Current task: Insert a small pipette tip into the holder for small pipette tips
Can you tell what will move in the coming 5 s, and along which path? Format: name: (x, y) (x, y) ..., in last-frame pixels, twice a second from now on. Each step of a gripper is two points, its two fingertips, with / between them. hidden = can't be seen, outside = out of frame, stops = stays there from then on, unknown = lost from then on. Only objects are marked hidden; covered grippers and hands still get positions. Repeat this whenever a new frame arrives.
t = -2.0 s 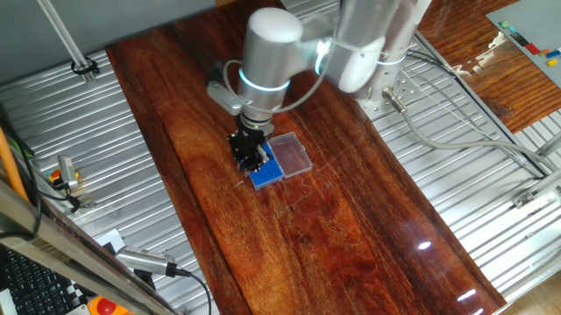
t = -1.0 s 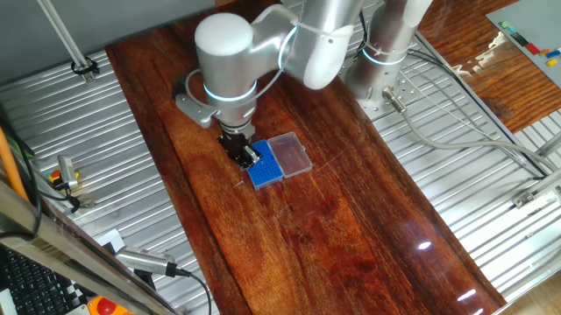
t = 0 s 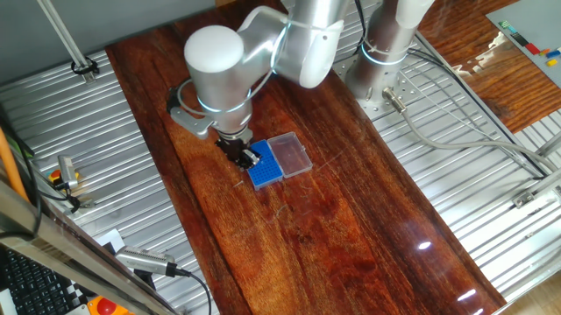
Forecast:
gripper: (242, 167)/(242, 167) (244, 166)/(244, 166) (242, 164)/(242, 164) (242, 165)/(242, 165) (239, 168)/(239, 168) (237, 176)/(234, 174) (237, 176)/(234, 174) (235, 177)/(235, 177) (234, 180)/(234, 180) stops

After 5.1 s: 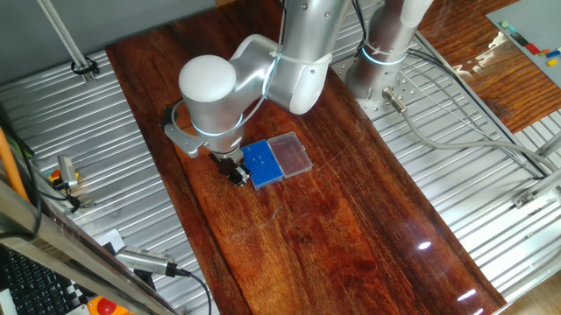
small clear pipette tip: (238, 184) (238, 184) (238, 184) (238, 184) (239, 184) (239, 184) (239, 184) (238, 174) (236, 164) (235, 156) (236, 155)
gripper: (237, 183)/(232, 179) (235, 182)/(235, 182) (235, 182)/(235, 182) (237, 182)/(234, 179) (241, 182)/(237, 177) (241, 185)/(237, 180) (239, 182)/(238, 181) (231, 174)/(230, 174) (232, 160)/(232, 159) (234, 155)/(233, 155) (234, 154)/(233, 154)

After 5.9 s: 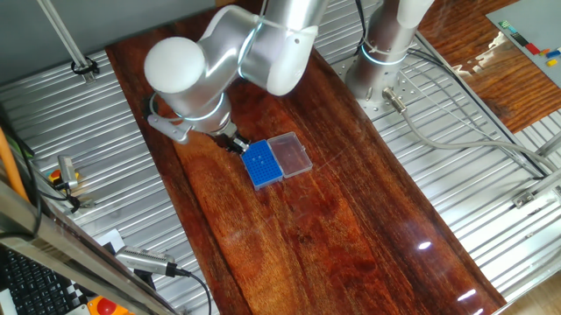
small clear pipette tip: (238, 153) (246, 147) (254, 141) (261, 136) (264, 140) (264, 144) (263, 147) stops
gripper: (237, 148)/(236, 148) (249, 138)/(248, 138) (258, 129)/(258, 129) (260, 129)/(259, 129) (261, 129)/(260, 129) (259, 135)/(259, 135) stops

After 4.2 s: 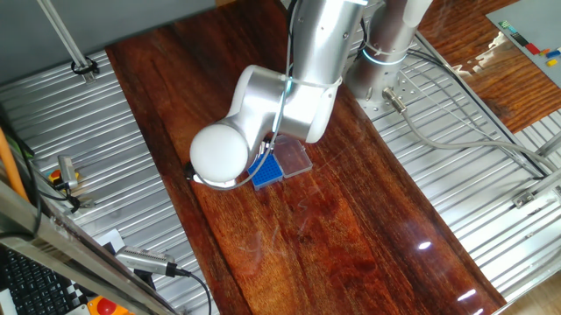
gripper: (256, 139)/(256, 139) (257, 138)/(256, 138) (258, 139)/(257, 139) (258, 138)/(257, 138) (258, 139)/(258, 139) (258, 139)/(258, 138) (258, 139)/(258, 138) (259, 140)/(258, 140) (259, 144)/(258, 144) (260, 141)/(254, 140) (263, 135)/(246, 133)

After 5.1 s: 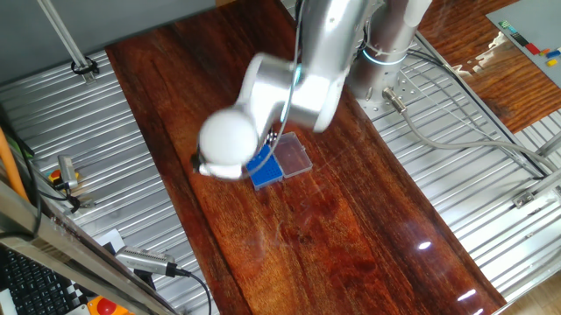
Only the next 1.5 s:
gripper: (265, 133)/(245, 130) (260, 134)/(248, 131) (254, 134)/(254, 134) (249, 124)/(249, 124)

